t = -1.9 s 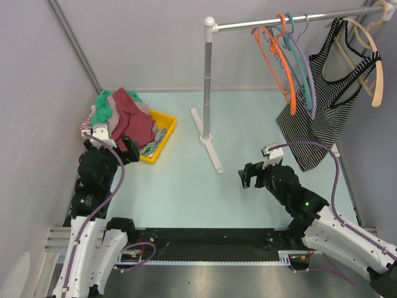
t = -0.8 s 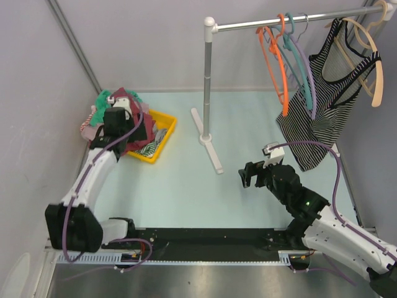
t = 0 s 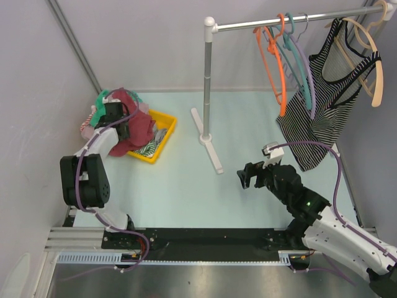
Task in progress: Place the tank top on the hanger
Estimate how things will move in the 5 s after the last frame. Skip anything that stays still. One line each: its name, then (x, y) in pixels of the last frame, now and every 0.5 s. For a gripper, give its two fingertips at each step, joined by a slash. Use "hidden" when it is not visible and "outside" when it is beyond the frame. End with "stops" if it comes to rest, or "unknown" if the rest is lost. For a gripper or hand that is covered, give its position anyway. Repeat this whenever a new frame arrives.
dark red tank top: (131, 124) (130, 124) (139, 115) (170, 120) (199, 172) (199, 188) stops
robot's left gripper: (110, 137)/(122, 135) (115, 132)/(115, 132) (128, 90)/(128, 90) (147, 79)/(147, 79) (174, 133)/(187, 141) (167, 148)/(186, 158) (153, 134)/(174, 139) stops
robot's right gripper: (238, 171)/(258, 164) (238, 171)/(258, 164) (238, 171)/(258, 164) (238, 171)/(258, 165) (238, 170)/(259, 164) (234, 174)/(254, 168) (215, 165)/(235, 151) (221, 92)/(249, 79) (248, 60)/(274, 54) (259, 70)/(284, 65) (265, 73)/(278, 71)

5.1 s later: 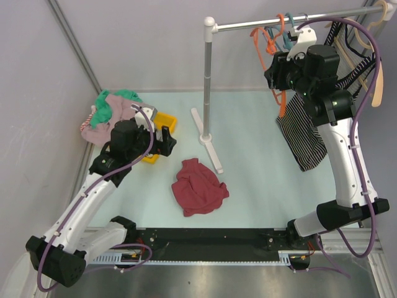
dark red tank top: (198, 189) (198, 189) (198, 189) (198, 189) (198, 189) (198, 189) (200, 185) (199, 171) stops
orange plastic hanger: (273, 64) (264, 60) (268, 68) (266, 82) (265, 110) (261, 135) (259, 141) (258, 141) (253, 142) (253, 145) (254, 146)
robot's left gripper: (155, 135)/(175, 141) (155, 135)/(176, 141) (156, 135)/(177, 141) (158, 137)/(177, 143) (168, 144)/(187, 151) (182, 168)/(200, 174) (195, 177)/(196, 177) (193, 145)/(197, 147) (165, 171)/(184, 173) (180, 164)/(192, 166) (183, 163)/(191, 164)
robot's right gripper: (266, 73)/(277, 71) (262, 66)/(264, 66) (261, 73)/(263, 73) (267, 82)/(269, 81) (264, 116)/(266, 116) (259, 144)/(261, 143) (258, 147)/(260, 147) (258, 147)/(259, 147) (253, 147)/(255, 147) (253, 152)/(255, 151) (254, 152)/(255, 152)

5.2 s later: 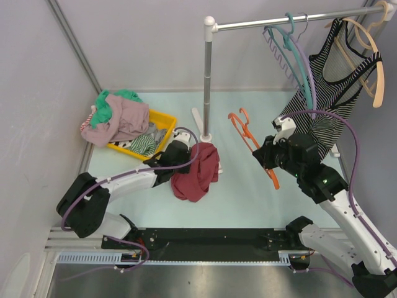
orange plastic hanger: (254, 146) (252, 146) (242, 153) (227, 168) (218, 176) (215, 175) (210, 174) (208, 175) (213, 172) (216, 168) (215, 165)
robot's left gripper: (185, 163)/(190, 164) (187, 163)/(187, 163) (171, 162)/(171, 162) (162, 161)/(162, 161) (161, 159)/(161, 159) (163, 158)/(163, 158) (172, 152)/(172, 152) (182, 148)/(182, 148) (170, 155)/(183, 159) (159, 154)/(176, 163) (173, 144)/(185, 164)
robot's right gripper: (254, 152)/(255, 152) (254, 152)/(256, 152) (246, 158)/(248, 158) (235, 179)/(236, 178) (225, 186)/(225, 185) (224, 183)/(224, 183) (217, 184)/(218, 183) (215, 183)/(215, 182) (220, 181)/(220, 180) (223, 175)/(224, 174) (226, 174)/(226, 173)

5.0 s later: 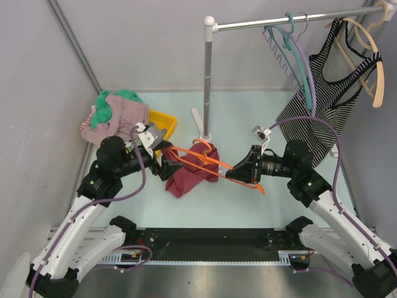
dark red tank top: (192, 169) (191, 171) (190, 171) (190, 171) (190, 171) (190, 170) (191, 169) (190, 168) (192, 168) (196, 171) (199, 179)
orange plastic hanger: (215, 165) (217, 163) (225, 160) (226, 162) (224, 168) (219, 176) (218, 175) (217, 172) (218, 171) (216, 168) (215, 168)
robot's left gripper: (172, 144)/(184, 163) (164, 143)/(179, 160) (150, 167)/(167, 167) (155, 173)/(168, 171) (160, 171)/(160, 171) (162, 161)/(162, 161) (170, 159)/(170, 159) (174, 153)/(174, 153) (181, 155)/(181, 155) (197, 158)/(197, 158) (188, 142)/(197, 159)
robot's right gripper: (226, 174)/(226, 173) (229, 171)/(229, 170) (234, 166)/(234, 166) (235, 168)/(236, 168) (233, 176)/(233, 176) (227, 184)/(227, 184) (227, 183)/(227, 182) (230, 180)/(230, 179) (232, 181)/(232, 181) (228, 175)/(228, 174) (230, 176)/(229, 176)

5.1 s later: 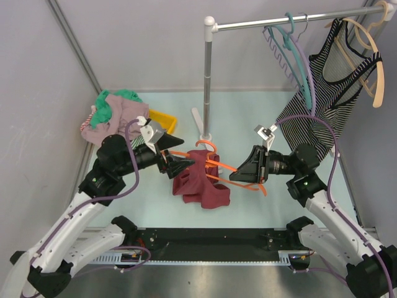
dark red tank top: (200, 180) (199, 181) (200, 183) (200, 184) (200, 185) (200, 184) (200, 184) (200, 184) (199, 183) (202, 179) (208, 175)
orange plastic hanger: (215, 168) (213, 169) (209, 174) (206, 179) (198, 174) (185, 166) (184, 164) (184, 163) (184, 163) (185, 163) (188, 163)
robot's left gripper: (185, 141)/(195, 160) (191, 147)/(197, 170) (200, 163)/(201, 175) (200, 178)/(200, 179) (195, 172)/(195, 174) (185, 163)/(186, 164) (183, 161)/(184, 162) (183, 161)/(184, 162) (183, 161)/(184, 162) (183, 160)/(183, 162) (185, 162)/(186, 164)
robot's right gripper: (230, 176)/(229, 176) (229, 177)/(229, 177) (227, 179)/(227, 179) (226, 182)/(226, 181) (229, 168)/(230, 162) (239, 161)/(249, 157) (227, 196)/(236, 193) (223, 199)/(231, 196) (227, 198)/(227, 198) (242, 181)/(242, 181) (249, 164)/(249, 164)

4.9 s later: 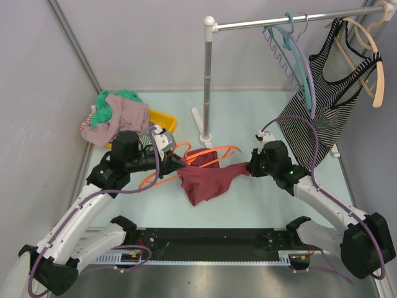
dark red tank top: (207, 176) (210, 174) (211, 173) (210, 173) (209, 172) (207, 172) (204, 173) (199, 174) (200, 174) (200, 177) (199, 180)
orange plastic hanger: (188, 163) (190, 164) (190, 164) (190, 165) (190, 165) (190, 165) (190, 166) (190, 167) (192, 170) (196, 179) (197, 184)
robot's left gripper: (185, 162)/(186, 164) (186, 163)/(187, 165) (187, 163)/(187, 165) (187, 164)/(188, 166) (187, 164)/(188, 166) (187, 164)/(188, 166) (187, 165)/(188, 167) (188, 167)/(188, 168) (189, 168)/(189, 170) (190, 180)/(190, 181) (190, 183)/(190, 185)
robot's right gripper: (248, 167)/(248, 167) (251, 156)/(251, 156) (251, 152)/(251, 152) (244, 149)/(244, 149) (240, 150)/(240, 150) (234, 154)/(234, 154) (223, 156)/(223, 156) (202, 166)/(202, 166) (206, 178)/(220, 159) (208, 183)/(215, 162) (205, 190)/(207, 177)

